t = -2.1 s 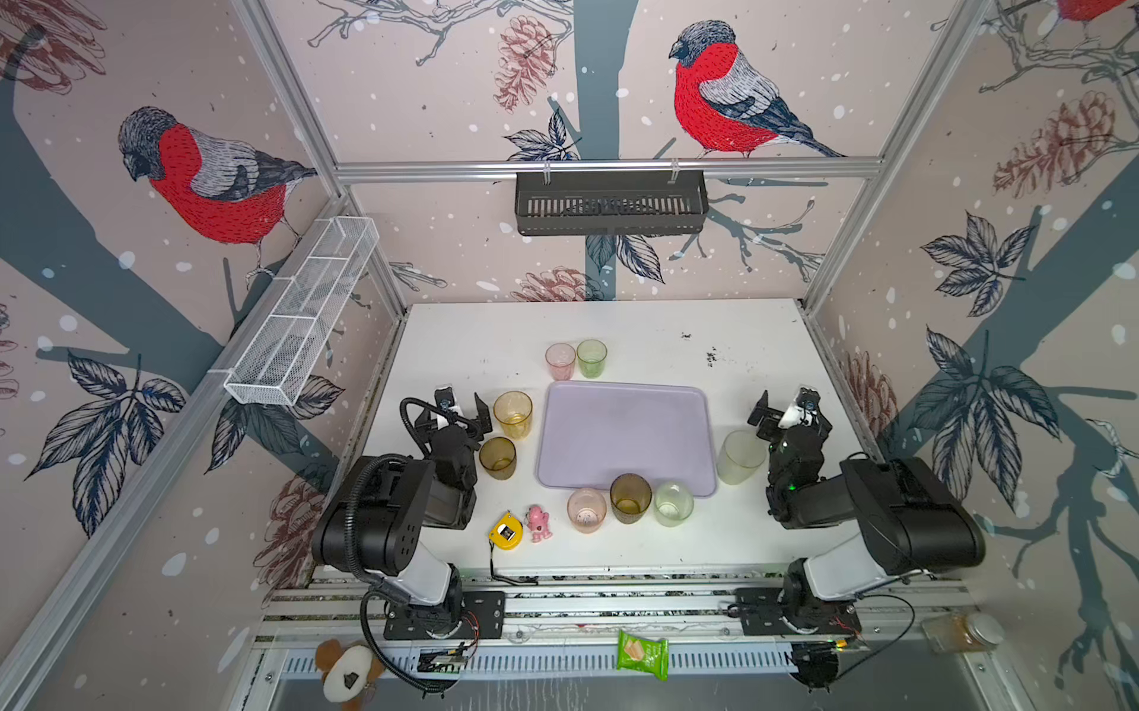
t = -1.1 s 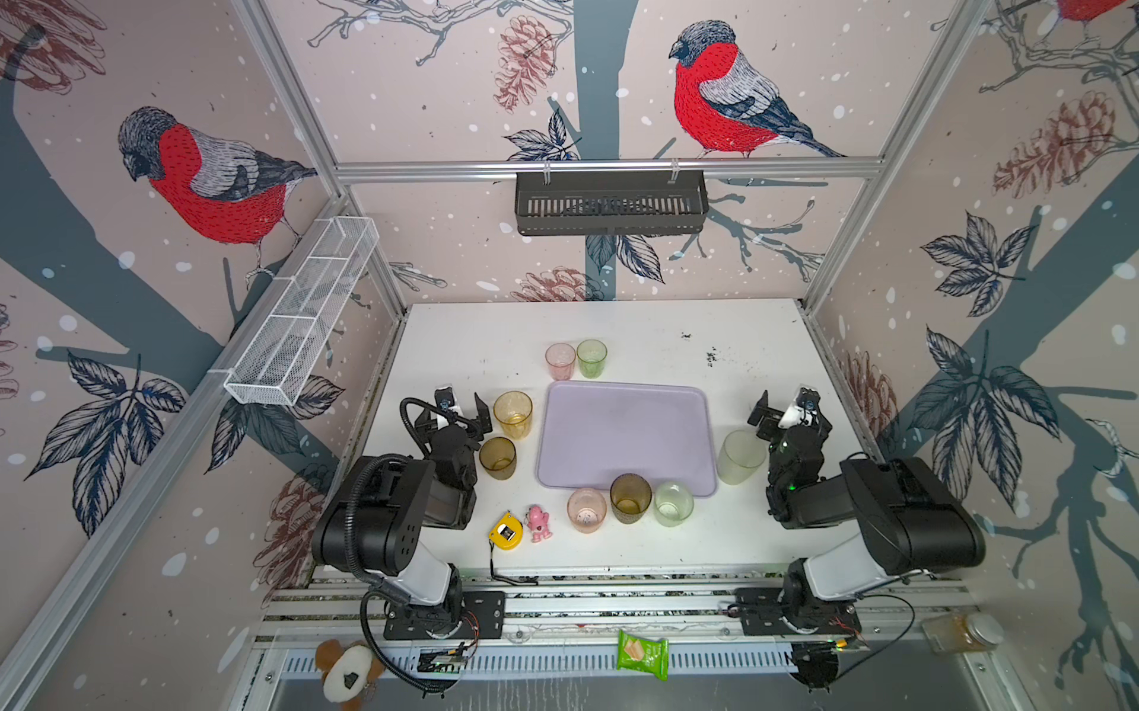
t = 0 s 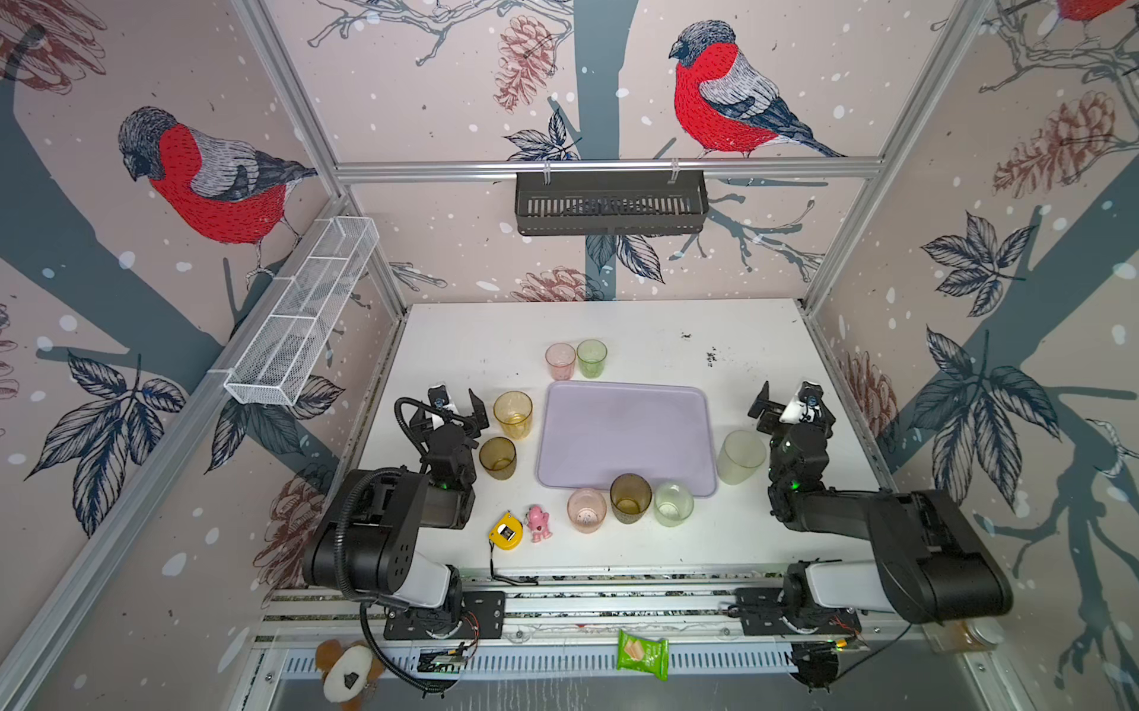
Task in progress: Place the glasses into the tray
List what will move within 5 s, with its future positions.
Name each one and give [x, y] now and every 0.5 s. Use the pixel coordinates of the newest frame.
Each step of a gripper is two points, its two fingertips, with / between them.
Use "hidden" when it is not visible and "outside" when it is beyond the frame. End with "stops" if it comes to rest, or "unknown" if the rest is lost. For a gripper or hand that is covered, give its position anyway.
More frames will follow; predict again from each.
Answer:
robot's left gripper: [423, 404]/[468, 392] [413, 385]/[460, 372] [424, 370]/[472, 356] [454, 390]/[502, 375] [489, 389]/[536, 374] [502, 378]/[548, 365] [517, 365]/[560, 357] [527, 378]/[561, 376] [525, 394]/[549, 395] [524, 403]/[543, 404] [527, 408]/[539, 408]
robot's right gripper: [768, 382]/[815, 395] [778, 364]/[829, 377] [789, 341]/[845, 354] [756, 337]/[810, 342] [719, 329]/[771, 326] [689, 340]/[736, 333] [676, 360]/[721, 352] stops

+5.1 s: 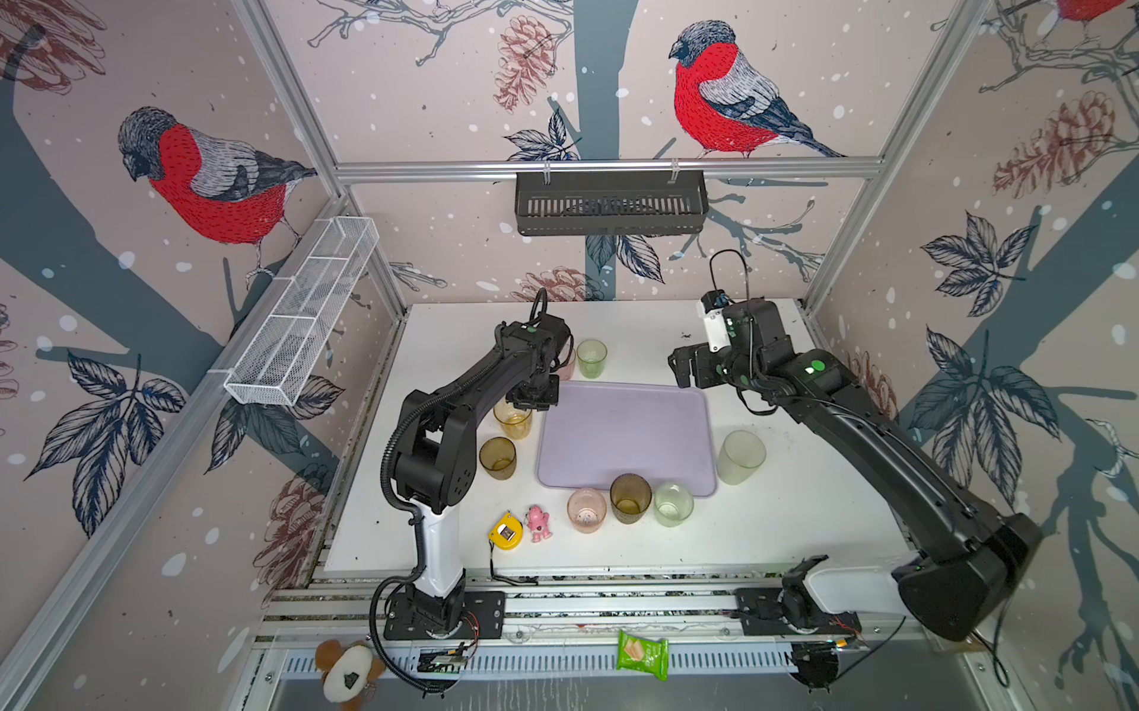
amber glass: [513, 414] [513, 414] [513, 414] [514, 411] [522, 401] [541, 392] [555, 390] [561, 393] stops
robot's left gripper: [526, 408]/[538, 408] [528, 410]/[535, 410] [529, 412]/[534, 412] [530, 412]/[532, 412] [540, 397]/[543, 397] [562, 389]/[564, 389] [573, 387]/[575, 387] [578, 392]/[581, 392] stops

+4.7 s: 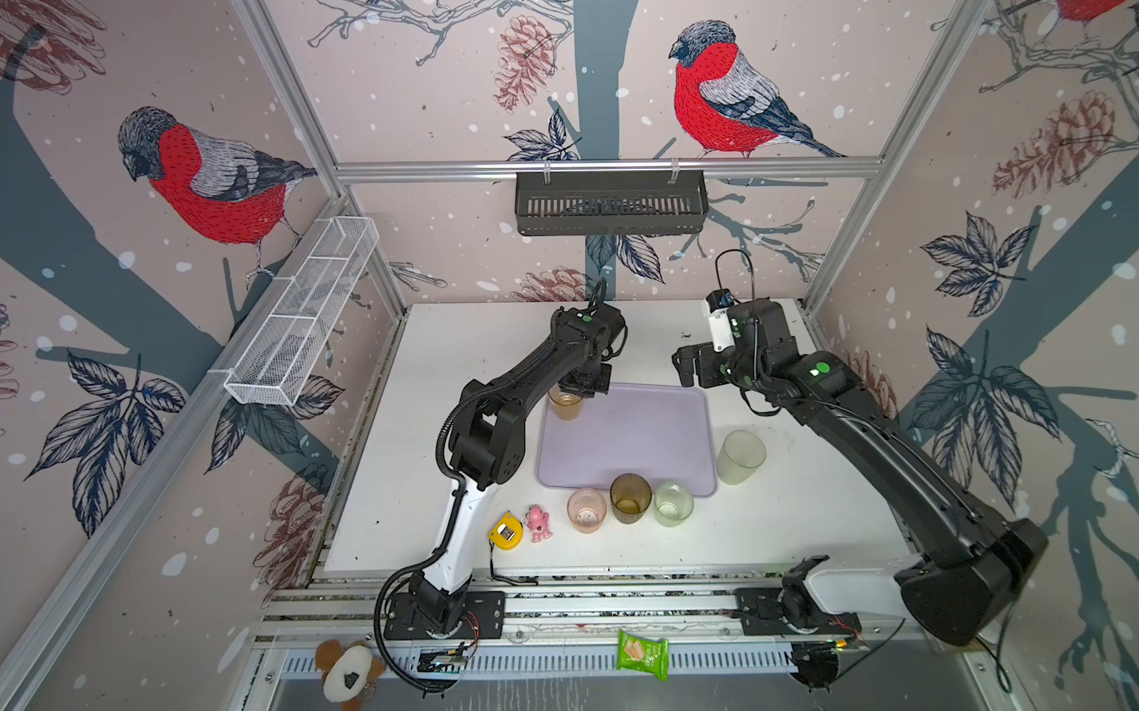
robot's left gripper: [584, 395]/[586, 395] [584, 395]/[587, 396] [583, 396]/[591, 397] [583, 392]/[596, 394] [587, 383]/[604, 384] [583, 381]/[603, 382] [572, 392]/[601, 393] [566, 418]/[596, 420] [556, 427]/[585, 428] [521, 425]/[550, 423] [504, 438]/[529, 435]
robot's right gripper: [674, 358]/[719, 350] [675, 359]/[720, 351] [677, 358]/[722, 351] [679, 357]/[724, 350] [694, 357]/[741, 350] [702, 361]/[750, 352] [711, 373]/[760, 367] [698, 377]/[746, 377] [673, 382]/[721, 388] [643, 388]/[685, 385] [630, 406]/[668, 391]

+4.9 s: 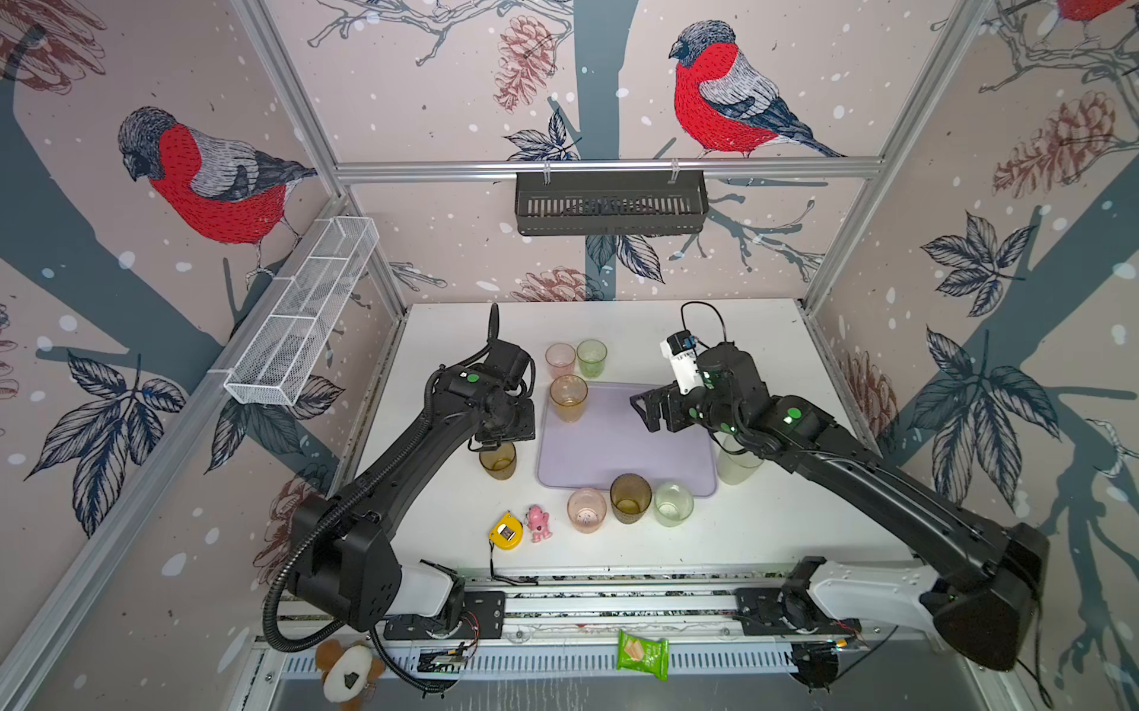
robot's left gripper: [506, 434]/[531, 431] [505, 446]/[526, 444] [506, 451]/[523, 449] [509, 452]/[521, 451] [509, 455]/[519, 455] [510, 456]/[518, 455] [511, 456]/[517, 455] [512, 456]/[516, 456] [512, 454]/[515, 454] [512, 446]/[515, 445] [522, 441]/[524, 441]
robot's right gripper: [632, 400]/[671, 386] [618, 435]/[650, 410] [608, 451]/[636, 421] [606, 452]/[634, 422] [607, 451]/[635, 420] [608, 449]/[637, 418] [609, 447]/[639, 417] [611, 443]/[641, 414] [610, 437]/[641, 408] [612, 434]/[644, 405] [615, 429]/[648, 402]

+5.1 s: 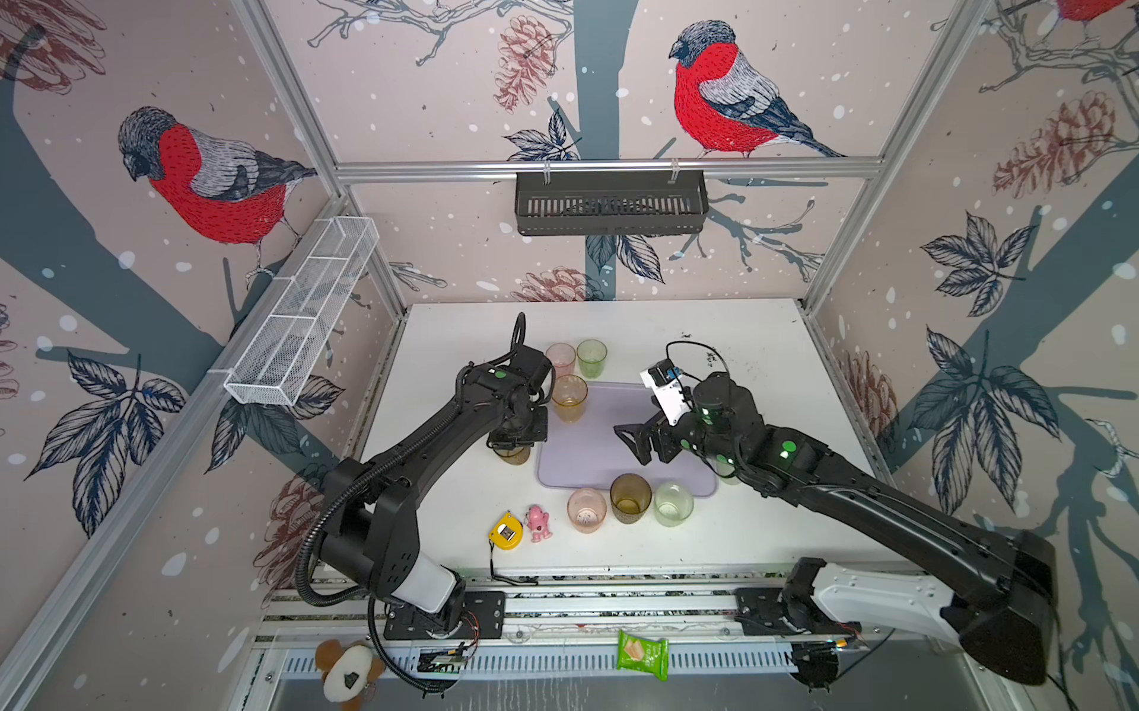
dark brown glass: [511, 444] [533, 449] [545, 448] [556, 446] stops
robot's left gripper: [527, 441]/[529, 441] [550, 447]/[552, 447] [561, 445]/[563, 445] [572, 442]/[575, 442] [576, 444]/[579, 445] [577, 446]/[580, 446] [576, 445]/[582, 446] [575, 437]/[588, 438] [578, 419]/[594, 420] [587, 411]/[602, 411] [592, 404]/[612, 404]
robot's right gripper: [616, 428]/[649, 402] [621, 429]/[654, 404] [622, 427]/[656, 403] [624, 425]/[658, 401] [624, 423]/[659, 400] [625, 422]/[660, 399] [627, 421]/[662, 398] [631, 418]/[666, 396] [656, 395]/[695, 379] [690, 374]/[734, 370] [728, 376]/[773, 387]

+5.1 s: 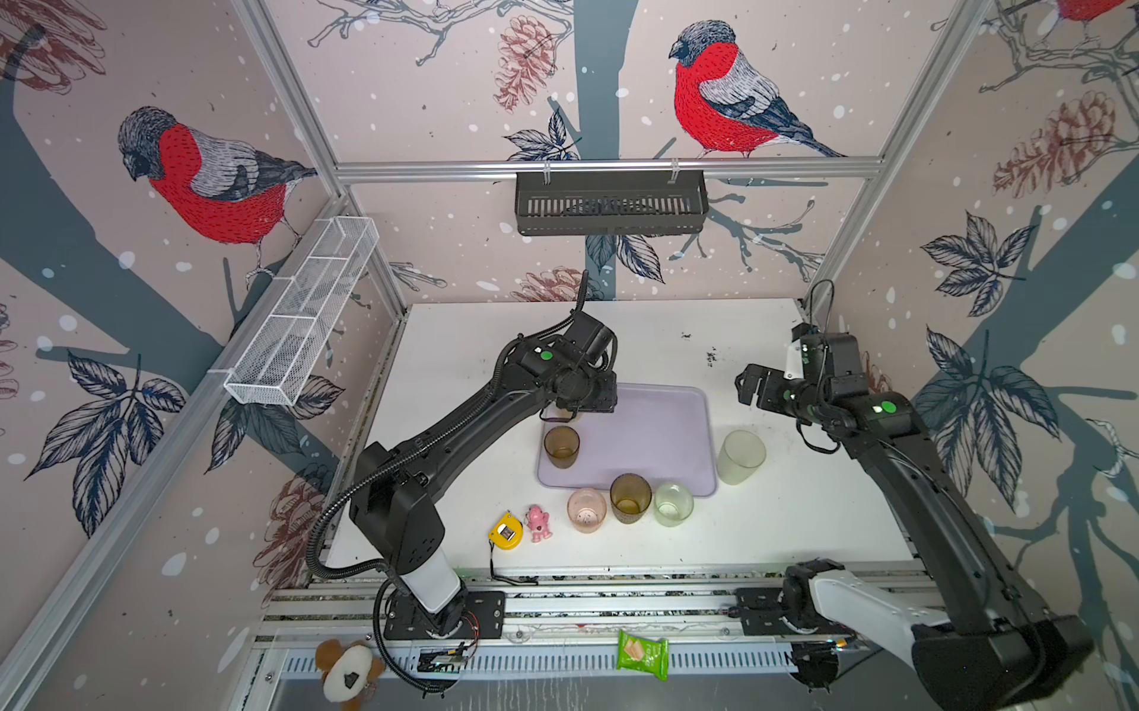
robot's left gripper: [594, 401]/[615, 401] [600, 396]/[628, 397] [611, 394]/[648, 398] [609, 396]/[653, 401] [609, 398]/[654, 404] [626, 400]/[671, 409] stops
robot's right gripper: [735, 380]/[780, 392] [749, 405]/[792, 425] [747, 427]/[788, 450] [745, 439]/[782, 461] [746, 446]/[777, 464] [750, 450]/[772, 463] [753, 450]/[770, 460] [756, 450]/[769, 458] stops

